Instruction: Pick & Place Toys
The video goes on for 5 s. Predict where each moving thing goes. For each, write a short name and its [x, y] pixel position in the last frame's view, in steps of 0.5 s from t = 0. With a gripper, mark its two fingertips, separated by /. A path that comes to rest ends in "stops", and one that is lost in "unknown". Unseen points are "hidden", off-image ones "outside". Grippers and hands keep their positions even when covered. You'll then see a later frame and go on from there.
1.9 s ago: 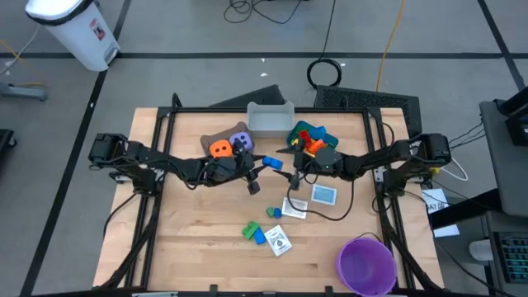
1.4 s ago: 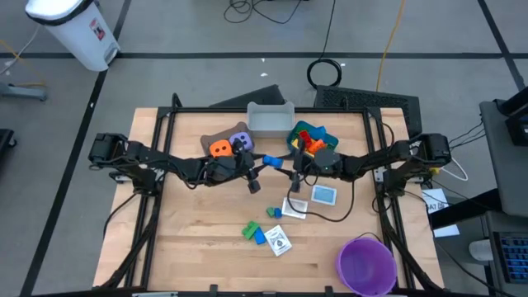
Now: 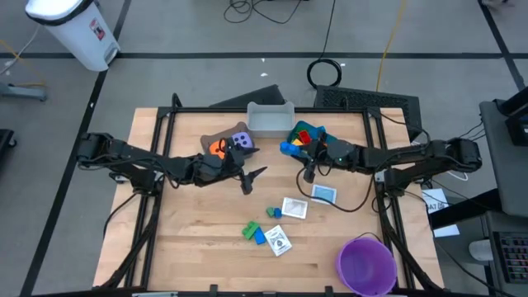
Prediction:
large blue toy block: [290, 148] [294, 144] [309, 136] [317, 136] stops
robot's right gripper: [292, 154]/[294, 147] [295, 149]/[298, 143] [310, 138]/[314, 133] [317, 142]/[321, 138] [315, 144]/[322, 136] [315, 144]/[322, 136] [315, 144]/[322, 136] [315, 144]/[322, 136] [315, 144]/[322, 136] [315, 144]/[322, 136] [313, 140]/[320, 133]

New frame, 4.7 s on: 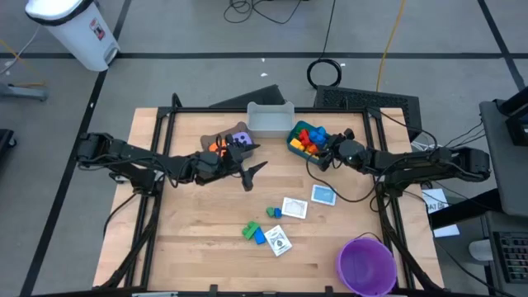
small blue toy block: [277, 213] [277, 213] [277, 213] [277, 213] [277, 213] [278, 214] [294, 186] [317, 151] [321, 153] [322, 155] [322, 157]
robot's left gripper: [261, 145]/[268, 161] [260, 145]/[267, 160] [263, 161]/[267, 177] [263, 160]/[267, 176] [263, 161]/[267, 176] [263, 160]/[267, 176] [263, 160]/[267, 176] [263, 160]/[267, 176] [263, 159]/[266, 175] [262, 159]/[267, 174] [267, 175]/[268, 192]
robot's right gripper: [315, 144]/[322, 136] [314, 136]/[322, 129] [299, 167]/[300, 154] [283, 217]/[281, 199] [278, 223]/[276, 206] [276, 220]/[274, 210] [285, 196]/[285, 187] [323, 147]/[327, 141] [318, 153]/[321, 148] [315, 156]/[321, 146] [311, 164]/[317, 149]

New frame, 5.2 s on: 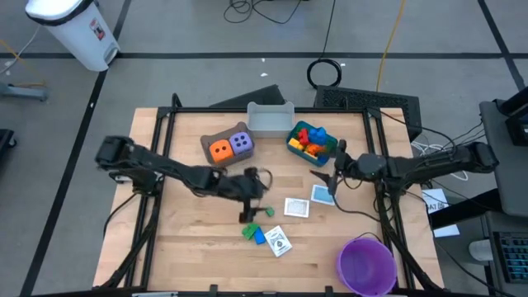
small green toy block: [270, 211] hidden hidden [275, 194] [281, 172] [282, 176] [282, 179] [280, 180] [270, 187] hidden hidden
robot's left gripper: [269, 188]/[268, 207] [272, 207]/[268, 223] [273, 209]/[271, 218] [279, 191]/[278, 197] [284, 168]/[285, 173] [285, 171]/[286, 177] [285, 175]/[286, 181] [285, 174]/[286, 182] [281, 162]/[283, 177] [273, 170]/[275, 184] [256, 180]/[264, 193]
robot's right gripper: [310, 169]/[315, 153] [310, 173]/[314, 156] [310, 173]/[314, 156] [310, 173]/[314, 156] [300, 181]/[302, 164] [285, 187]/[286, 171] [281, 185]/[282, 173] [281, 182]/[281, 177] [282, 182]/[282, 180] [286, 179]/[286, 179] [286, 185]/[286, 174]

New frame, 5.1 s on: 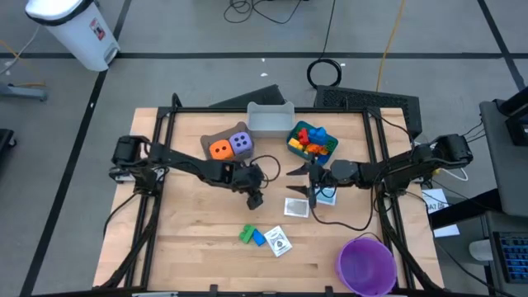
robot's left gripper: [257, 180]/[263, 194] [253, 183]/[258, 196] [256, 183]/[258, 196] [257, 183]/[259, 193] [256, 177]/[257, 184] [277, 172]/[277, 179] [282, 172]/[281, 179] [282, 171]/[282, 179] [286, 174]/[289, 193] [278, 164]/[281, 184] [273, 157]/[279, 174]
robot's right gripper: [286, 186]/[286, 174] [286, 186]/[286, 175] [286, 186]/[286, 175] [286, 186]/[286, 174] [286, 185]/[287, 174] [283, 179]/[286, 164] [275, 180]/[277, 167] [276, 178]/[276, 174] [284, 167]/[285, 163] [316, 149]/[318, 145] [316, 156]/[320, 148]

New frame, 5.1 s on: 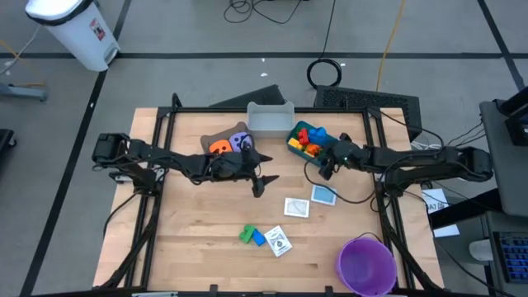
large green toy block: [247, 233] [247, 233] hidden hidden hidden hidden hidden [272, 178] [285, 179] [295, 180] [295, 181]
oblong blue toy block: [258, 238] [258, 238] [259, 236] [257, 229] [255, 222] stops
robot's left gripper: [273, 159]/[279, 176] [261, 202]/[263, 222] [246, 230]/[252, 244] [235, 217]/[242, 228] [234, 205]/[242, 215] [241, 202]/[248, 212] [243, 203]/[246, 206] [268, 177]/[268, 178] [291, 176]/[292, 177] stops
robot's right gripper: [315, 156]/[321, 147] [314, 158]/[321, 146] [311, 161]/[316, 149] [310, 164]/[314, 151] [310, 164]/[314, 151] [310, 164]/[314, 151] [310, 164]/[314, 151] [307, 167]/[311, 154] [296, 183]/[296, 166] [292, 188]/[290, 170] [292, 186]/[291, 178]

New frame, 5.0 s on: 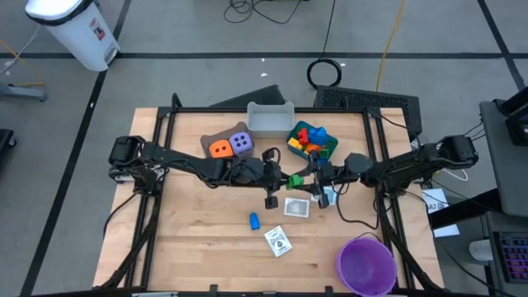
large green toy block: [295, 181] [295, 178] [302, 168] [309, 157] [314, 152] stops
robot's left gripper: [294, 177]/[294, 179] [293, 173]/[294, 179] [277, 159]/[283, 177] [276, 157]/[282, 174] [277, 157]/[283, 173] [276, 161]/[282, 177] [269, 194]/[271, 211] [255, 213]/[251, 231] [261, 209]/[255, 223] [262, 206]/[260, 223] [261, 209]/[259, 221]
robot's right gripper: [292, 186]/[291, 178] [292, 180]/[291, 173] [304, 151]/[307, 145] [309, 151]/[313, 145] [309, 153]/[315, 143] [311, 154]/[317, 141] [311, 159]/[316, 145] stops

